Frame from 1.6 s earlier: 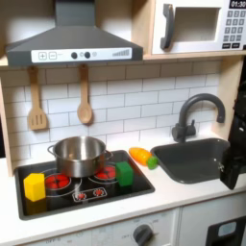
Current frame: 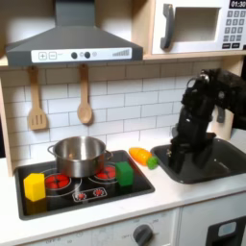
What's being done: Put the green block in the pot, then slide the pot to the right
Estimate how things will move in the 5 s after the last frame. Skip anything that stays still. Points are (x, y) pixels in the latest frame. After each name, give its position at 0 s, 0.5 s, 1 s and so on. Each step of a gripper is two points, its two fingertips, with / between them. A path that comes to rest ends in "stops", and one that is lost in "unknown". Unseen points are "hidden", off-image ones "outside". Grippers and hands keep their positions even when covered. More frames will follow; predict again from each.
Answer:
gripper: (175, 170)/(194, 165) (153, 163)/(172, 158) (136, 158)/(155, 154) (123, 158)/(141, 153) (117, 162)/(135, 158) (117, 166)/(134, 162) (116, 172)/(133, 168) (114, 178)/(132, 174) (112, 183)/(130, 179) (116, 184)/(130, 181) (120, 184)/(129, 182)

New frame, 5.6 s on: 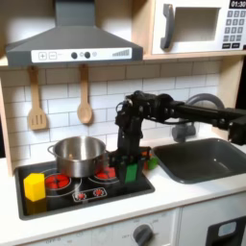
green block: (128, 170) (125, 156) (115, 141) (102, 134) (89, 132) (87, 133) (81, 153) (78, 156) (78, 157) (85, 157) (93, 158)
steel pot: (80, 157) (80, 157) (80, 157) (80, 157) (80, 157) (80, 157) (80, 157) (80, 157) (80, 157) (88, 158) (96, 159)
gripper: (121, 179)/(131, 176) (120, 167)/(129, 164) (107, 149)/(116, 146) (91, 142)/(100, 139) (81, 139)/(90, 137) (78, 140)/(87, 138) (74, 142)/(90, 138) (74, 146)/(91, 141) (74, 153)/(92, 149) (76, 158)/(94, 154) (89, 157)/(107, 153)

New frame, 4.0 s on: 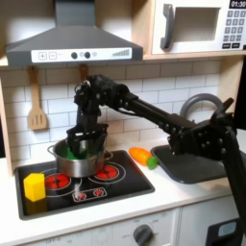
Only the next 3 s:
green block: (78, 157) (85, 157) (93, 158) (101, 159) (107, 159) (113, 160) (116, 160)
steel pot: (80, 157) (88, 158) (96, 159) (104, 160) (110, 160) (116, 161) (120, 161)
gripper: (74, 153)/(92, 149) (76, 158)/(94, 154) (89, 157)/(107, 153) (101, 158)/(119, 154) (111, 158)/(129, 154) (117, 160)/(136, 156) (118, 160)/(137, 157)

